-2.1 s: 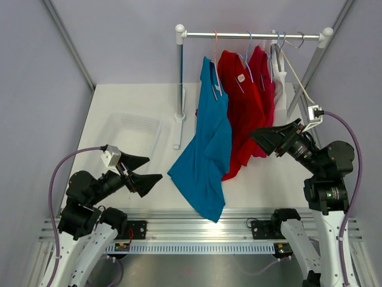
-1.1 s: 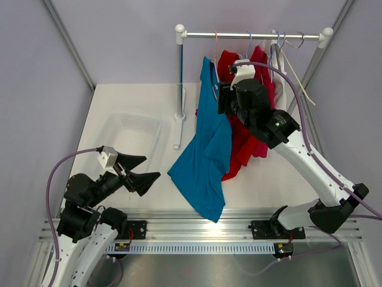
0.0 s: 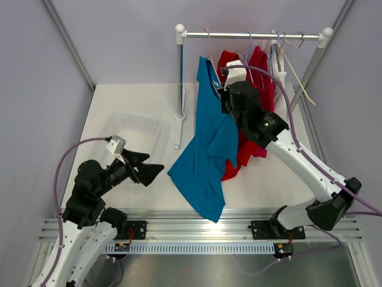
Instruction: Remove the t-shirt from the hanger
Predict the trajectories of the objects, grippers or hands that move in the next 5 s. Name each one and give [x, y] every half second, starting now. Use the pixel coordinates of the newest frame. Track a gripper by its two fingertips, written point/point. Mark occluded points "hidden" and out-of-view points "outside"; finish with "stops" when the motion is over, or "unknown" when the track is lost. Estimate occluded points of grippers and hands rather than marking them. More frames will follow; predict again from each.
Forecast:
teal t-shirt: [205, 151] [208, 133] [206, 150] [200, 163] [190, 140] [177, 138] [167, 135] [161, 135] [165, 138] [165, 140] [166, 143]
pink wire hanger: [215, 75] [223, 70] [215, 102] [196, 125] [180, 118] [167, 120] [158, 121] [161, 121] [162, 118] [161, 117] [169, 117]
robot's left gripper: [149, 155]/[163, 165] [152, 144]/[165, 150] [180, 130]/[189, 134] [198, 127]/[205, 128] [190, 121]/[190, 121] [177, 120]/[178, 120] [160, 114]/[160, 114] [170, 120]/[170, 120] [174, 123]/[174, 123] [176, 124]/[176, 124] [154, 128]/[170, 136]
robot's right gripper: [224, 94]/[224, 94] [233, 94]/[233, 94] [225, 129]/[225, 129] [209, 155]/[209, 155] [193, 169]/[212, 157] [195, 183]/[195, 183] [192, 187]/[192, 187] [186, 185]/[200, 173] [185, 158]/[201, 145] [179, 150]/[179, 150] [188, 137]/[188, 137]

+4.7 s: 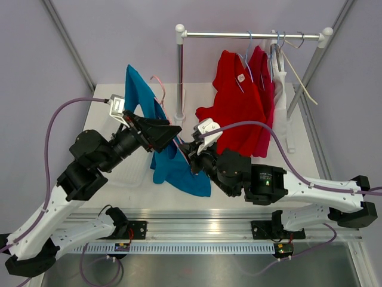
teal t-shirt: [164, 140] [169, 145] [172, 150] [172, 151] [157, 122] [108, 85] [120, 120] [126, 136] [126, 142] [127, 147] [127, 147]
pink wire hanger: [164, 118] [175, 116] [180, 118] [186, 117] [229, 113] [224, 120] [217, 123] [208, 107] [202, 87] [196, 67] [197, 70]
robot's left gripper: [169, 121]/[180, 126] [141, 134]/[160, 139] [145, 134]/[168, 133] [153, 134]/[160, 132] [144, 94]/[144, 94] [77, 32]/[78, 32] [101, 92]/[102, 92] [97, 123]/[115, 112] [144, 149]/[158, 156] [156, 159]/[166, 173] [155, 158]/[166, 171]
robot's right gripper: [181, 144]/[181, 144] [195, 134]/[195, 134] [200, 135]/[200, 135] [209, 135]/[209, 135] [252, 142]/[252, 142] [247, 146]/[247, 146] [235, 146]/[235, 146] [220, 125]/[220, 125] [215, 88]/[215, 88] [199, 87]/[199, 87] [218, 96]/[230, 95]

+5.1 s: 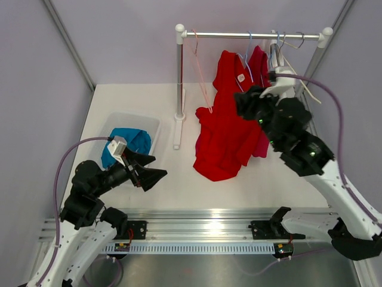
bright red t-shirt: [231, 121] [231, 121] [227, 121] [228, 123] [223, 134] [225, 148] [222, 143] [213, 127] [202, 116] [192, 108] [185, 121]
blue wire hanger: [246, 74] [246, 74] [243, 73] [242, 76] [232, 103] [227, 123] [231, 120] [222, 106] [207, 99] [198, 97] [186, 111]
robot's left gripper: [155, 158]/[166, 170] [153, 157]/[165, 170] [155, 157]/[167, 169] [158, 145]/[169, 154] [184, 127]/[193, 135] [229, 123]/[244, 127] [242, 114]/[242, 114] [225, 104]/[226, 104] [213, 96]/[213, 96] [202, 87]/[202, 87] [186, 102]/[186, 102]
robot's right gripper: [233, 94]/[242, 93] [246, 95]/[260, 95] [248, 95]/[248, 95] [250, 93]/[250, 93] [241, 123]/[241, 123] [238, 145]/[238, 145] [239, 153]/[239, 153] [228, 172]/[240, 160] [216, 176]/[217, 176] [209, 184]/[209, 184] [204, 175]/[210, 172]

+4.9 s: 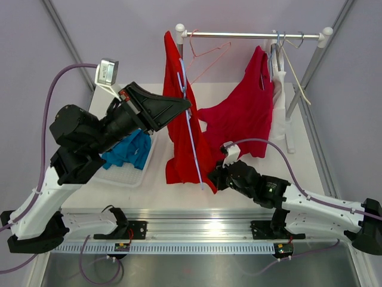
bright red t-shirt: [186, 121] [179, 121] [183, 127] [184, 128] [189, 126] [175, 123] [125, 118] [87, 114] [120, 106] [116, 106] [115, 124]
blue wire hanger: [186, 111] [186, 111] [192, 116] [200, 123] [212, 125] [220, 134] [224, 155] [229, 165] [214, 159] [226, 151] [234, 142]
robot's left gripper: [188, 100]/[188, 100] [193, 112]/[193, 112] [199, 117]/[199, 117] [181, 116]/[192, 126] [173, 125]/[191, 136] [191, 120]/[193, 121] [135, 72]/[135, 72] [68, 61]/[69, 61] [79, 68]/[80, 68] [88, 65]/[88, 65] [84, 72]/[85, 72]
robot's right gripper: [208, 175]/[208, 175] [226, 165]/[234, 153] [188, 159]/[197, 149] [197, 154]/[197, 154] [209, 157]/[209, 157] [218, 167]/[218, 167] [232, 196]/[232, 196] [250, 211]/[250, 211] [227, 195]/[227, 195] [237, 188]/[237, 188] [237, 184]/[237, 184]

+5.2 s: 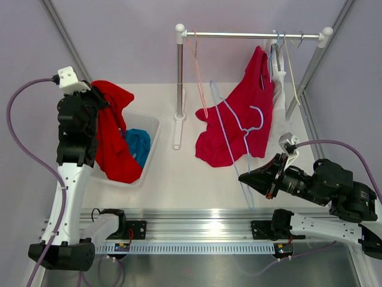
bright red t-shirt: [115, 132] [126, 146] stops
crimson t-shirt: [240, 117] [240, 117] [240, 117] [240, 117] [240, 117] [240, 117] [240, 117] [241, 116] [240, 116] [239, 113] [234, 122]
blue wire hanger: [236, 139] [228, 113] [220, 83] [215, 73] [214, 70] stops
blue wire hanger: [267, 73] [267, 73] [267, 73] [267, 73] [267, 73] [267, 73] [267, 73] [267, 73] [267, 73] [266, 65] [252, 82]
robot's left gripper: [97, 86]/[97, 86] [104, 134]/[122, 124] [129, 143]/[147, 144] [145, 154]/[160, 163] [148, 157]/[162, 169] [148, 157]/[162, 170] [149, 160]/[162, 174] [150, 160]/[162, 175] [150, 160]/[162, 175] [148, 158]/[162, 172] [147, 146]/[160, 154]
robot's right gripper: [238, 176]/[238, 176] [226, 139]/[226, 139] [215, 105]/[215, 105] [212, 93]/[212, 93] [209, 89]/[209, 89] [231, 88]/[244, 87] [262, 89]/[269, 90] [268, 95]/[277, 96] [268, 95]/[276, 96] [266, 90]/[266, 90] [261, 95]/[261, 95]

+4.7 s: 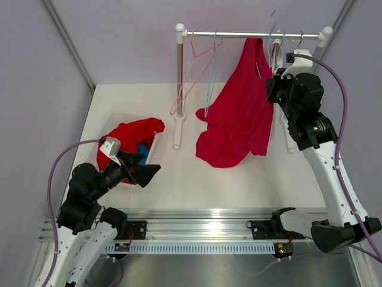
crimson t-shirt: [240, 111] [229, 132] [227, 147] [228, 151] [225, 144] [213, 132] [204, 122] [185, 114] [170, 114] [166, 117] [167, 121]
blue wire hanger: [213, 72] [210, 72] [210, 70] [215, 69] [231, 66] [228, 67] [226, 67] [225, 68] [227, 71] [230, 72] [231, 71]
blue wire hanger: [265, 59] [241, 103] [234, 126] [237, 128] [231, 121] [212, 104] [200, 96] [182, 96] [169, 105] [172, 110] [174, 112]
robot's left gripper: [145, 155]/[160, 165] [154, 136]/[163, 143] [219, 131]/[226, 137] [241, 117]/[255, 121] [247, 120]/[249, 120] [219, 95]/[221, 95] [219, 94]/[221, 94] [188, 72]/[190, 73] [182, 84]/[183, 85] [182, 97]/[184, 98] [186, 99]/[188, 100]
robot's right gripper: [269, 81]/[269, 81] [251, 122]/[251, 122] [241, 148]/[241, 148] [246, 151]/[246, 151] [239, 163]/[247, 157] [224, 180]/[233, 167] [217, 177]/[218, 176] [207, 190]/[207, 190] [204, 187]/[214, 178] [213, 154]/[222, 139] [184, 149]/[187, 146]

